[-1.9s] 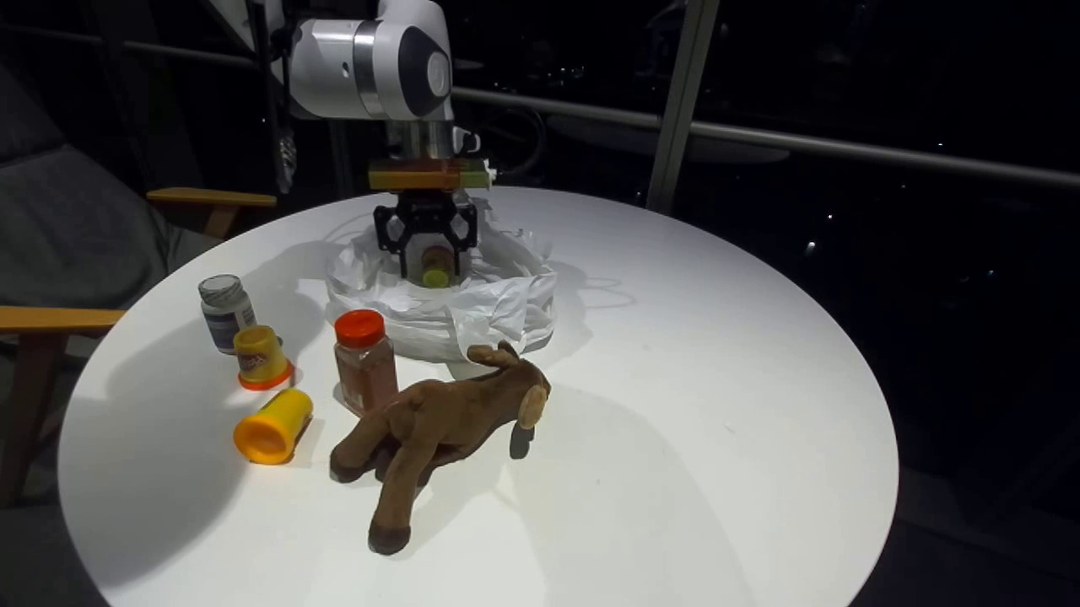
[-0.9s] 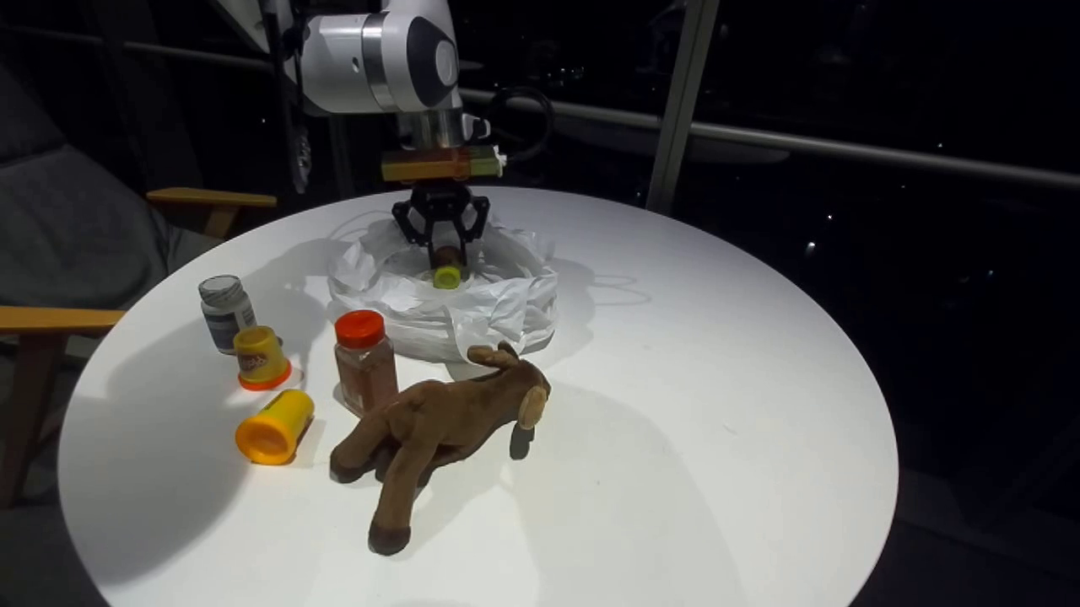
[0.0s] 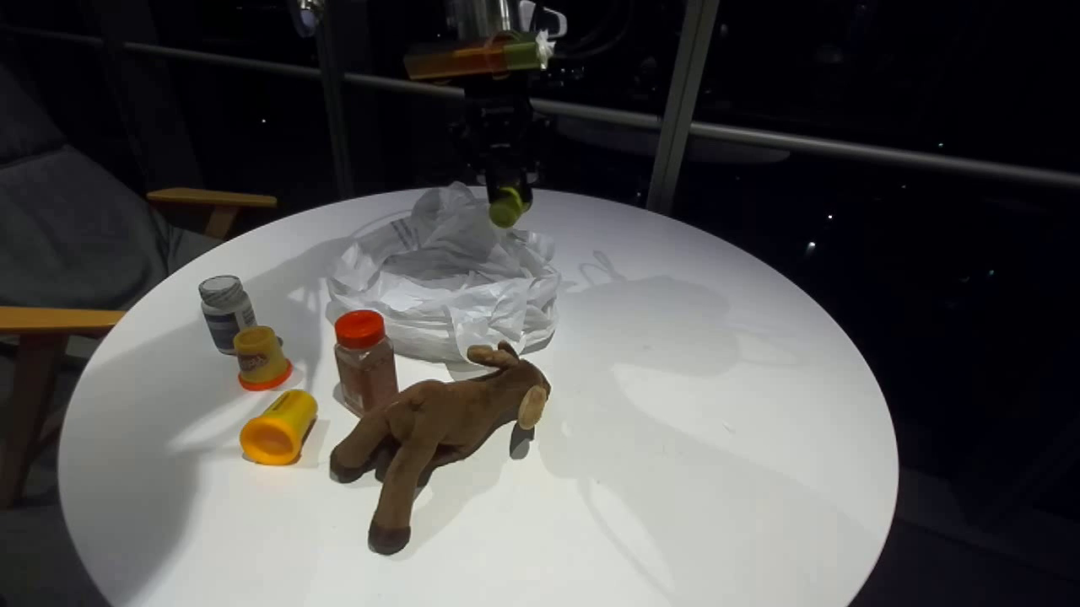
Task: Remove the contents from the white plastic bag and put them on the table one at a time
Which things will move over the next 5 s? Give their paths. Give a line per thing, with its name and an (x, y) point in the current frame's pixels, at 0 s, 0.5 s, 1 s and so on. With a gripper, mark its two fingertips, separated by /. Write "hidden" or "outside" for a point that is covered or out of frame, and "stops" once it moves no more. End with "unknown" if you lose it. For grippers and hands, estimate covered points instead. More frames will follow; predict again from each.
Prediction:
yellow play-doh tub with pink lid: (506, 204) (562, 262) (612, 315) (617, 338) (622, 360) (627, 372) stops
gripper: (526, 201)/(500, 202) (583, 280)/(558, 278) (631, 313)/(608, 307) (635, 357)/(613, 349) (663, 325)/(619, 309) (579, 195)/(539, 178) (483, 249)/(446, 227) (481, 287)/(440, 265) (514, 294)/(478, 268) (532, 304)/(501, 276) (530, 309)/(516, 295)

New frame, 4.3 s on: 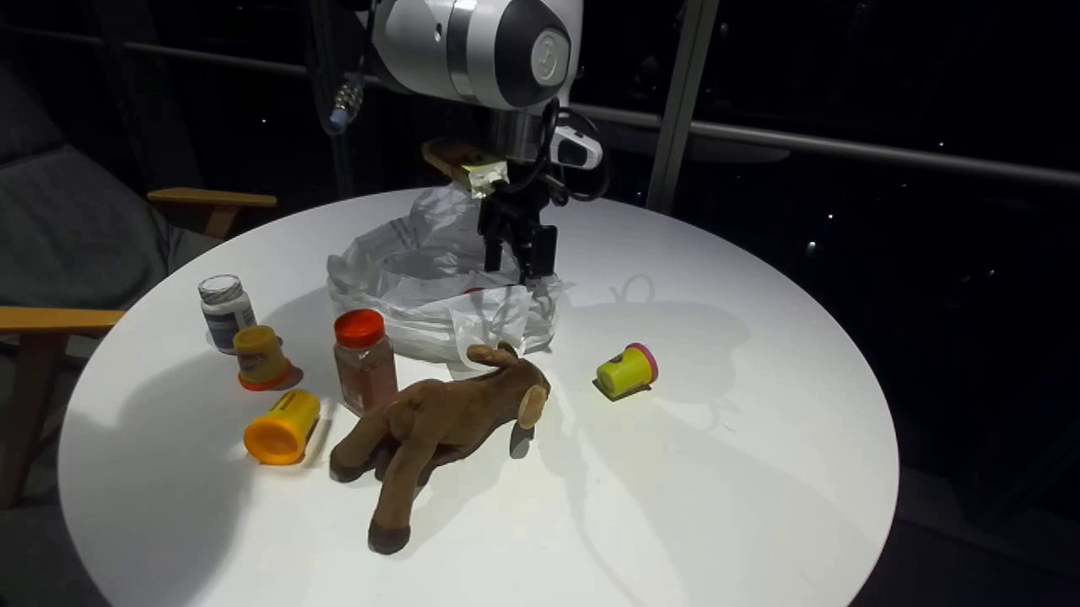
small purple tub: hidden (511, 300) (455, 258) (394, 213) (312, 199) (244, 251) (237, 273) stops
gripper: (526, 301)/(494, 274) (531, 309)/(513, 291) (532, 302)/(519, 288) (494, 200)/(481, 190) (331, 189)/(318, 181) (254, 258)/(235, 252) (268, 258)/(242, 251) (331, 199)/(291, 190) (430, 231)/(395, 220) (490, 277)/(458, 256) (479, 281)/(449, 254)

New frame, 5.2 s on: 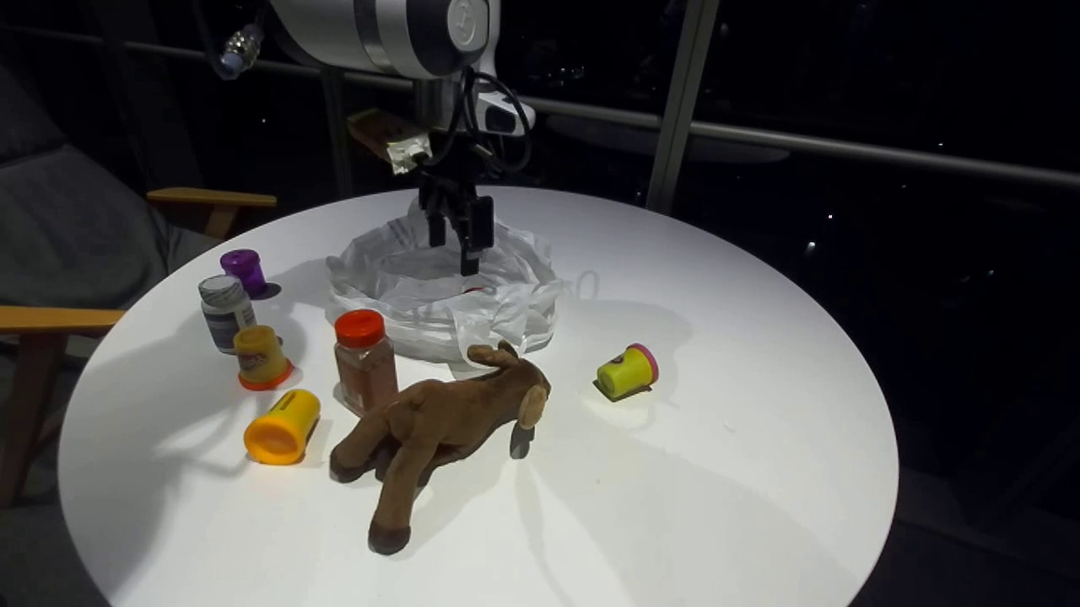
red toy strawberry: (474, 300) (474, 300) hidden hidden hidden hidden hidden (501, 325) (503, 325) hidden hidden
gripper: (470, 274)/(439, 248) (459, 292)/(430, 265) (476, 304)/(459, 273) (488, 305)/(479, 274) (492, 316)/(490, 283) (499, 325)/(507, 293) (499, 335)/(512, 302) (491, 326)/(507, 294) (491, 337)/(509, 303) (500, 339)/(510, 319) (497, 350)/(510, 325)

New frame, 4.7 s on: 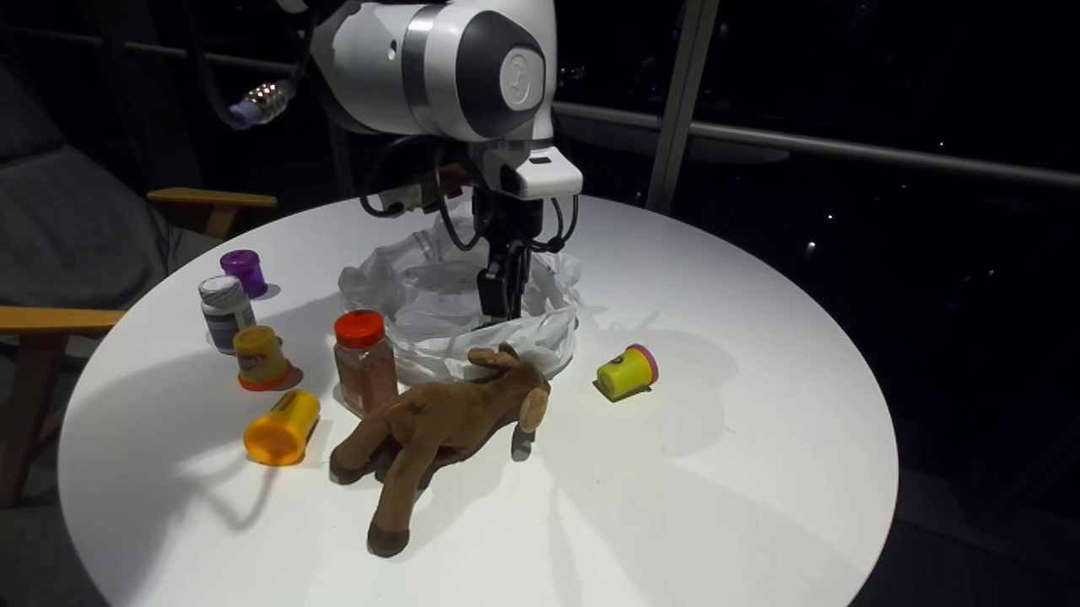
red toy strawberry: hidden hidden (496, 310) (490, 278) (481, 225) (504, 245) (565, 347) (588, 394) (586, 406) (581, 414) (581, 420)
gripper: (504, 338)/(511, 324) (492, 356)/(508, 327) (499, 342)/(507, 325) (503, 257)/(510, 242) (453, 201)/(458, 187) (545, 257)/(551, 237) (607, 391)/(605, 361) (596, 404)/(596, 375) (611, 400)/(614, 346) (615, 295)/(613, 249) (491, 216)/(490, 180)

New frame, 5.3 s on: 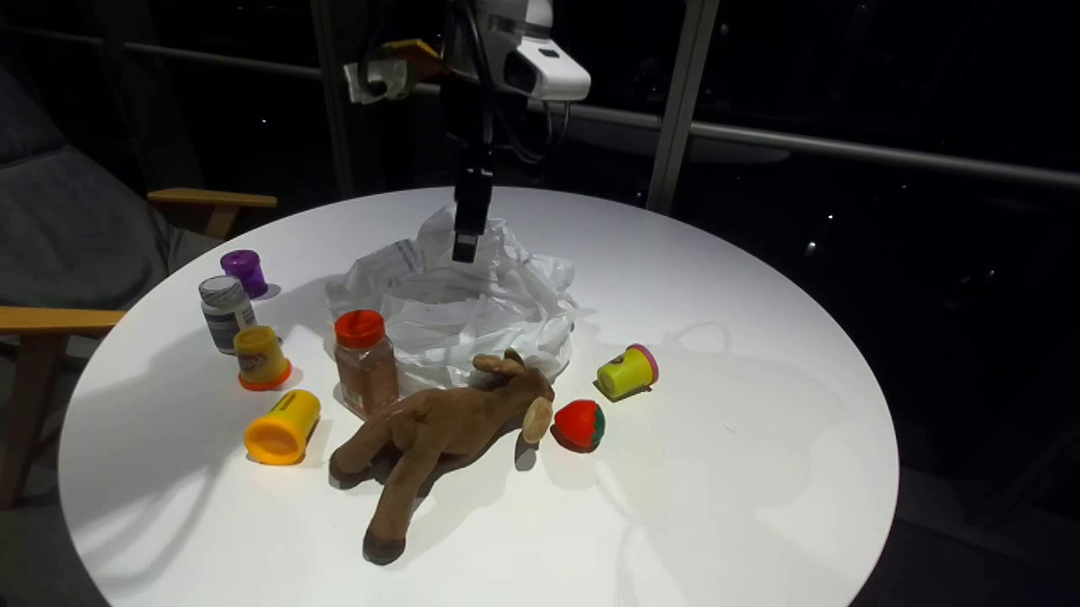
yellow play-doh tub with teal lid: hidden hidden hidden (478, 356) (478, 356) (478, 356) (479, 356) (486, 354) (503, 321) (531, 259) (598, 316)
gripper: (466, 261)/(467, 224) (450, 323)/(453, 284) (447, 352)/(455, 312) (445, 368)/(457, 327) (446, 369)/(464, 329) (470, 364)/(493, 325) (466, 373)/(494, 335) (473, 374)/(493, 349) (487, 336)/(502, 317) (513, 246)/(526, 227) (579, 315)/(584, 290)

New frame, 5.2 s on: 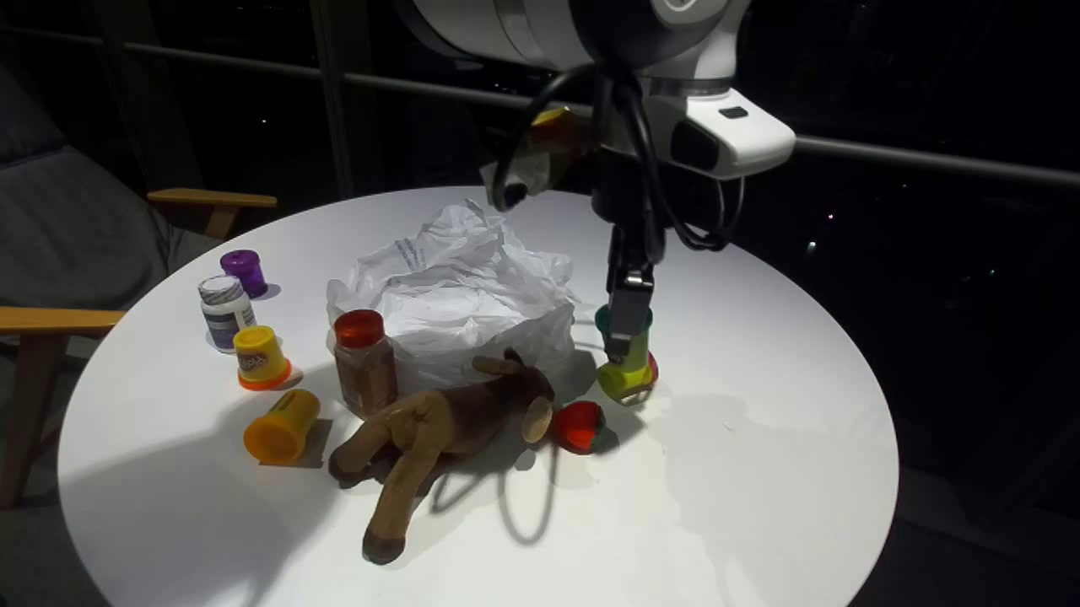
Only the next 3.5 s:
yellow play-doh tub with teal lid: (624, 339) (659, 365) (693, 391) (726, 415) stops
gripper: (618, 352)/(618, 323) (683, 412)/(675, 377) (703, 405)/(692, 373) (739, 429)/(713, 393) (774, 415)/(721, 364) (711, 254)/(655, 219) (532, 9)/(472, 3) outside

